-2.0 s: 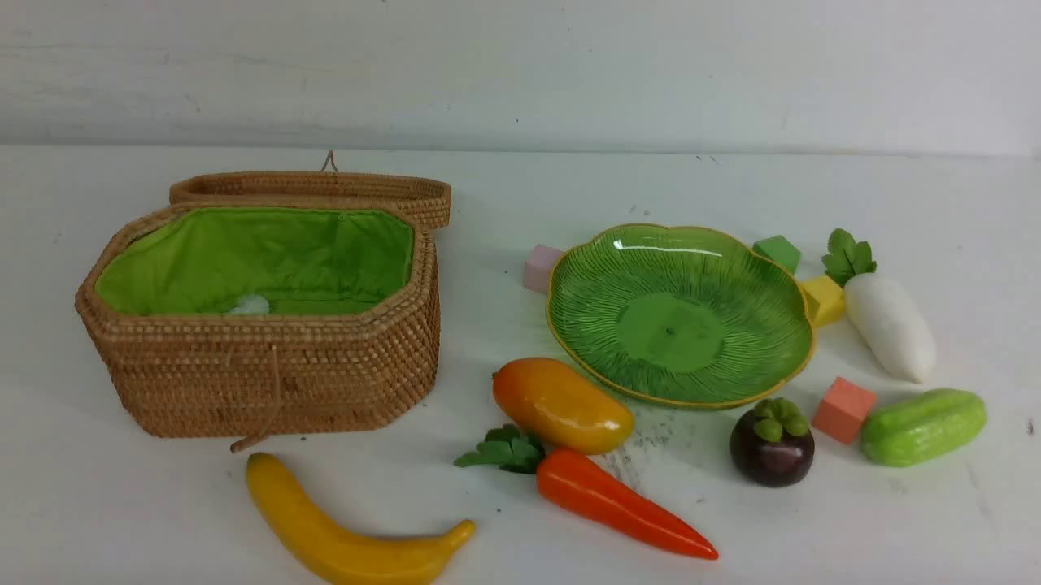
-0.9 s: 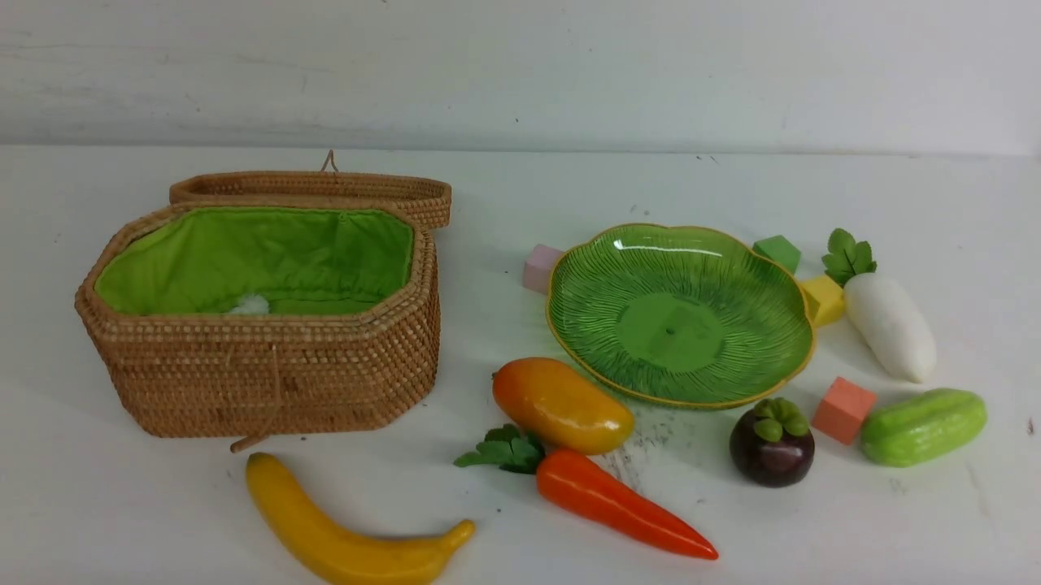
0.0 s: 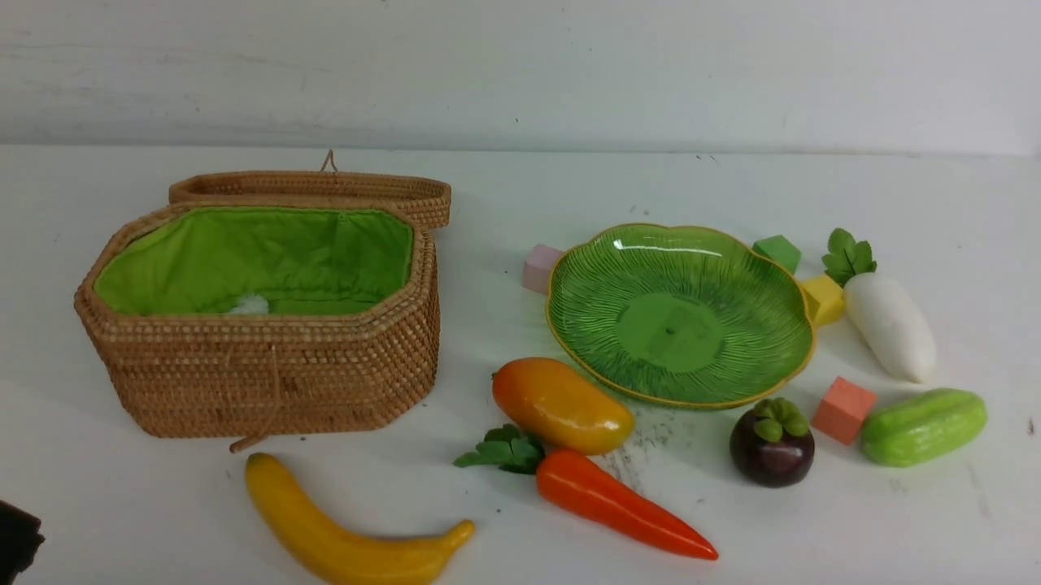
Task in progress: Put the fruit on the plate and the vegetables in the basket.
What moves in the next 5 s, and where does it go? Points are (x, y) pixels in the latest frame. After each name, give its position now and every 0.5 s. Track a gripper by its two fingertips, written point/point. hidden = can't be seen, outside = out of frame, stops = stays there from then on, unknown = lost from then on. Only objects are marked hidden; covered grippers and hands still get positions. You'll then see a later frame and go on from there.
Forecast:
yellow banana: (345, 541) (345, 541) (345, 541) (345, 541) (345, 541) (342, 542) (419, 463) (617, 332) (681, 329) (677, 334) (675, 336)
robot's left gripper: (14, 540)/(23, 523) (29, 504)/(29, 504) (221, 506)/(221, 506) (281, 534)/(281, 534) (356, 563)/(359, 579) (371, 522)/outside (400, 545)/outside (689, 304)/(700, 346) (721, 303)/(736, 354) (683, 291)/(719, 327) (551, 396)/(551, 396)

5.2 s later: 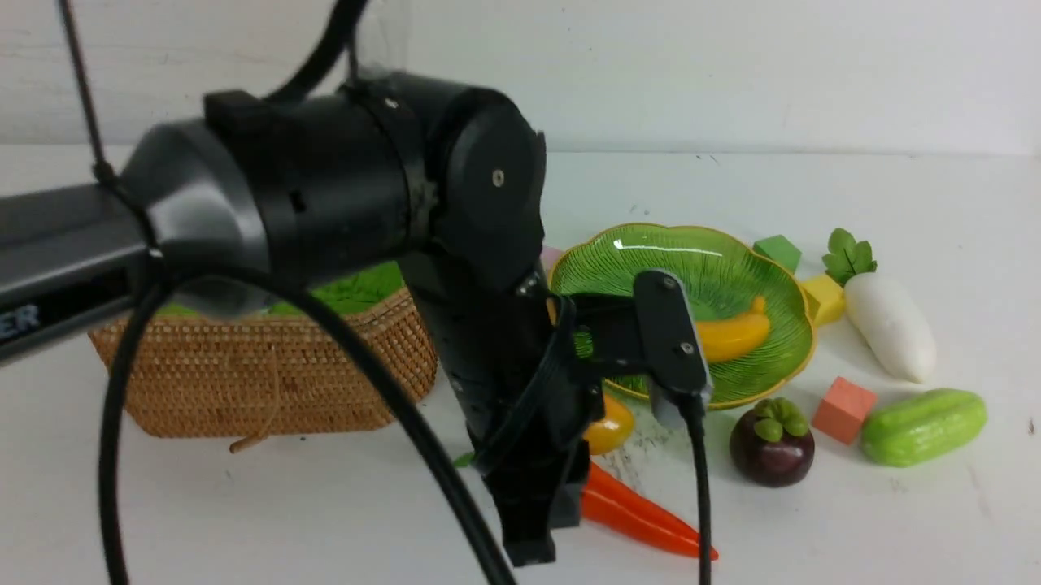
orange carrot: (592, 492) (585, 498) (561, 499) (421, 386) (251, 259) hidden hidden hidden hidden hidden hidden
orange mango: (563, 405) (563, 405) (563, 405) (563, 405) (563, 405) (563, 405) (563, 405) (563, 405) (558, 403) (558, 440) (559, 479)
robot's left gripper: (555, 503)/(555, 513) (646, 496)/(633, 569) (618, 541)/(609, 576) (510, 326)/(513, 370) (288, 231)/(300, 265) (301, 223)/(348, 289) (548, 397)/(548, 397) (585, 367)/(577, 445) (562, 370)/(556, 438) (563, 428)/(566, 501) (569, 463)/(577, 532)

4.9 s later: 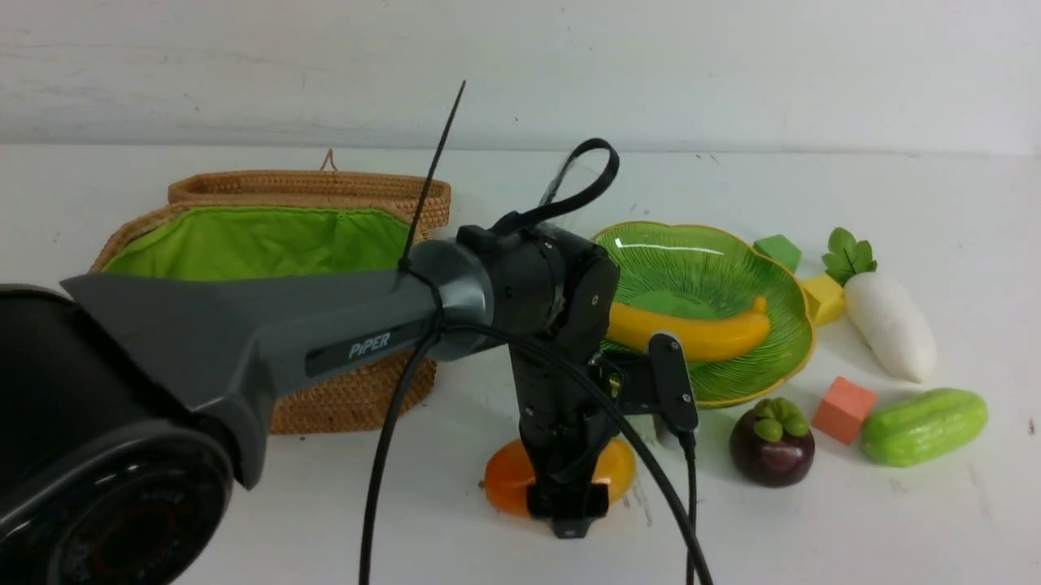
yellow banana: (675, 336) (675, 336) (675, 339) (675, 354) stops
orange mango: (560, 478) (619, 378) (701, 247) (701, 269) (695, 277) stops
purple mangosteen: (771, 444) (771, 444) (771, 444) (771, 444) (771, 444) (771, 444) (771, 444) (770, 443) (765, 441) (730, 357) (686, 261)
robot's left gripper: (571, 457)/(577, 531) (578, 397)/(600, 466) (705, 210)/(752, 264) (709, 217)/(753, 269) (736, 301)/(752, 314) (561, 320)/(561, 320) (255, 495)/(255, 495) outside outside outside (97, 447)/(97, 447)
robot's right gripper: outside outside outside outside outside (998, 485)/(1037, 468) (829, 441)/(871, 434) (727, 433)/(803, 422) (722, 453)/(787, 442) (739, 469)/(810, 463) (644, 265)/(704, 263)

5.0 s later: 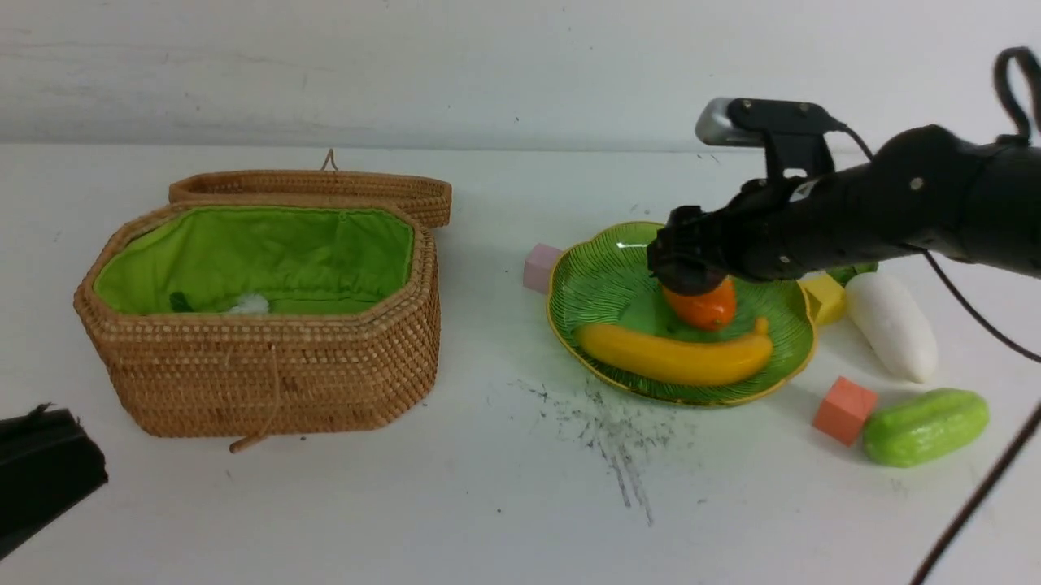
purple mangosteen: (690, 260) (629, 267) (610, 275) (629, 285) stops
green cucumber: (924, 427) (924, 427) (924, 427) (924, 427) (930, 435) (916, 410) (606, 246) (325, 226) (304, 313) stops
robot's left gripper: (97, 447)/(97, 447) (101, 458)/(101, 458) (112, 497)/(112, 497) (118, 535)/(118, 535) (125, 572)/(125, 572) (126, 583)/(126, 583) outside outside outside (86, 490)/(88, 493) (88, 495)/(90, 497)
robot's right gripper: (650, 262)/(712, 259) (642, 267)/(708, 256) (973, 307)/(985, 307) (927, 392)/(1007, 436) (898, 411)/(955, 444) (944, 473)/(1011, 496) (518, 149)/(577, 146) (248, 180)/(326, 146) (494, 154)/(517, 138) (934, 231)/(942, 229) (865, 335)/(939, 339)

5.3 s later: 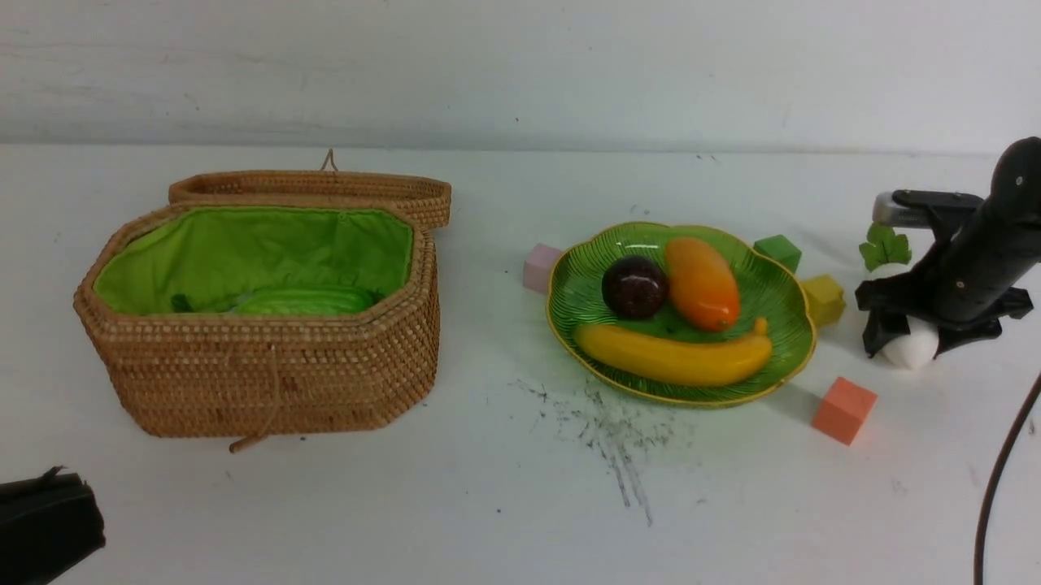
white radish: (898, 302) (762, 275) (523, 221) (283, 167) (295, 219) (307, 271) stops
robot's left gripper: (95, 505)/(97, 508) (75, 493)/(77, 495) outside outside outside outside (37, 536)/(37, 536) (36, 536)/(36, 536) (36, 536)/(36, 536) (35, 537)/(37, 538) (40, 542)/(44, 544)
robot's right gripper: (866, 347)/(922, 348) (846, 220)/(907, 218) (357, 127)/(413, 81) (264, 221)/(330, 155) (246, 138)/(283, 105) (711, 231)/(713, 230) (956, 517)/(959, 514) (1015, 536)/(1018, 531) outside outside outside

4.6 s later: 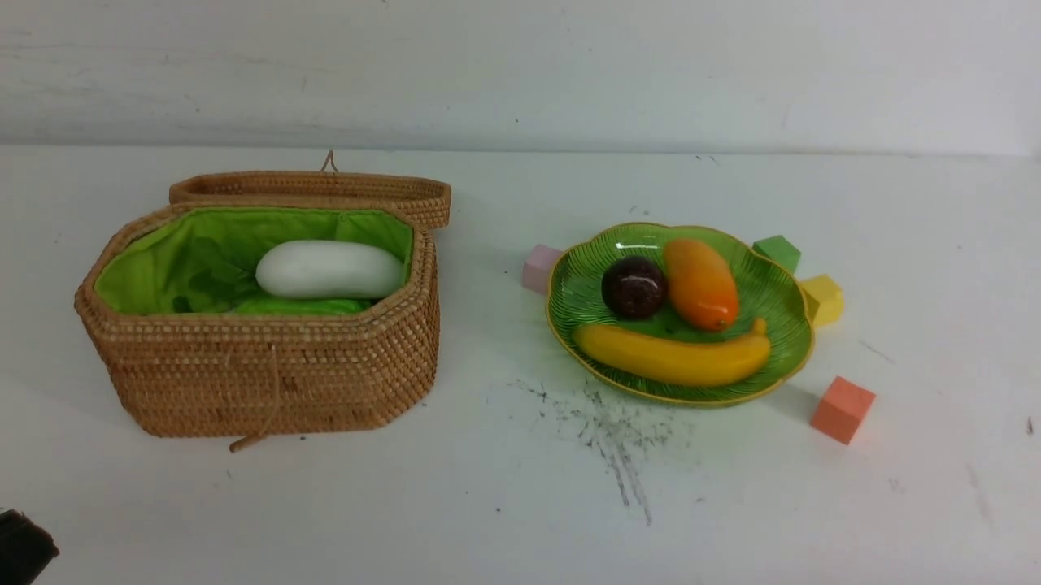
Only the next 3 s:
robot's left gripper: (35, 537)/(37, 538) (40, 542)/(45, 545) (39, 542)/(46, 546) (31, 555)/(31, 555) outside stops

